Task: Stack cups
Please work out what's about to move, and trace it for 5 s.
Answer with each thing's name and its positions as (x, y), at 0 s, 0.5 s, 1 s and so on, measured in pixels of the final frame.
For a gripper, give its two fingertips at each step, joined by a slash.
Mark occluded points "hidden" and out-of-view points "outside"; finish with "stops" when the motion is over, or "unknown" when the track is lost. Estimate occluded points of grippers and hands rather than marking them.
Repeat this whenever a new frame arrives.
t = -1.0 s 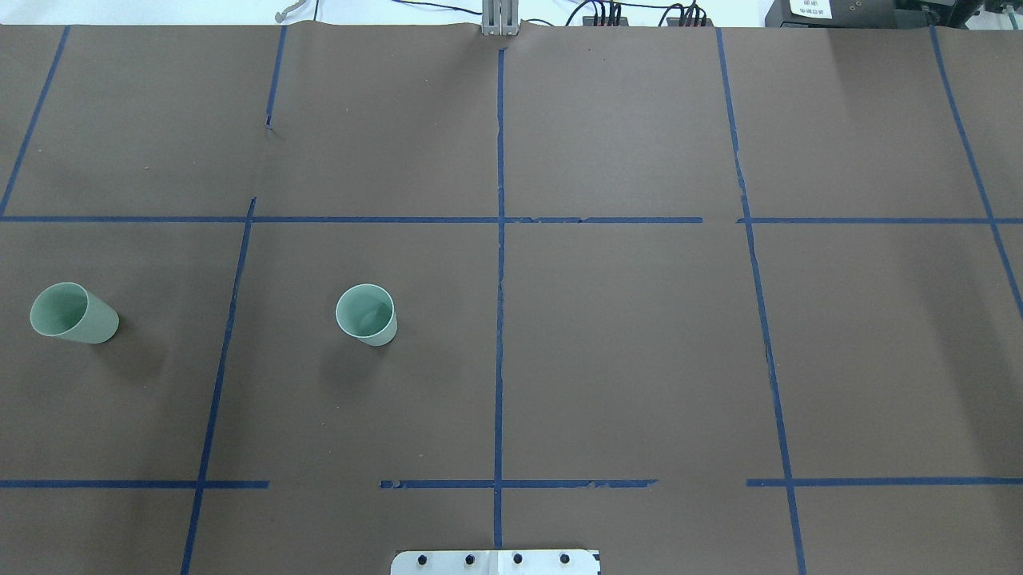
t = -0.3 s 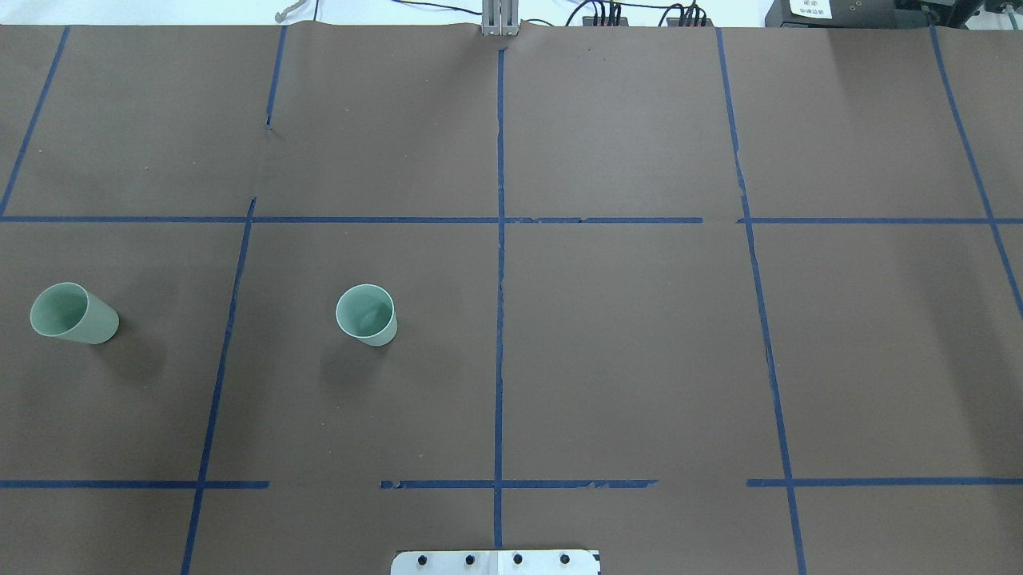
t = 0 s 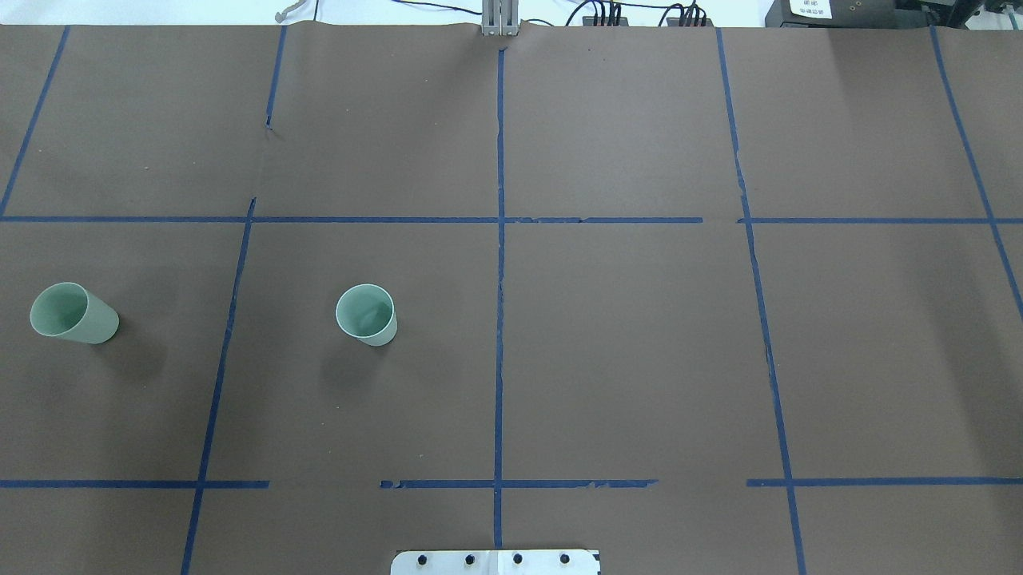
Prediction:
light green cup: (74, 313) (74, 313) (74, 313) (74, 313) (80, 306) (143, 277) (264, 244) (341, 279) (358, 291) (362, 309) (361, 310)
robot's left gripper: outside outside outside/(49, 305) (14, 314)/(57, 313) (41, 308)/(42, 308) (84, 264)/(85, 264) (230, 255)/(231, 254) (310, 291)/(312, 290) (324, 300)/(326, 299) (316, 306)/(336, 296) (246, 290)/(315, 265)

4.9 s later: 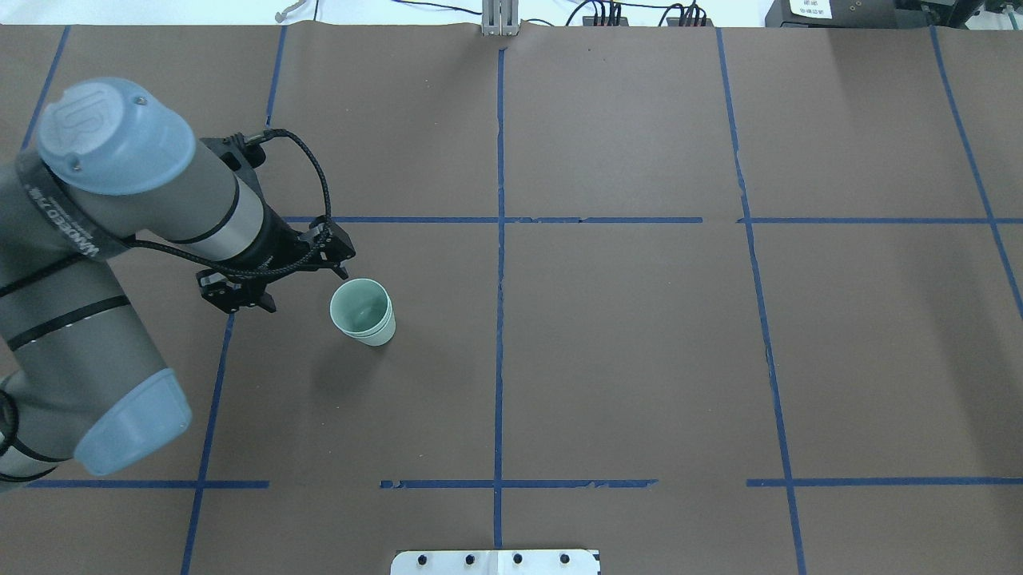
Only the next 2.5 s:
robot's left gripper: (278, 301)/(335, 276) (130, 247)/(204, 239) outside outside outside outside

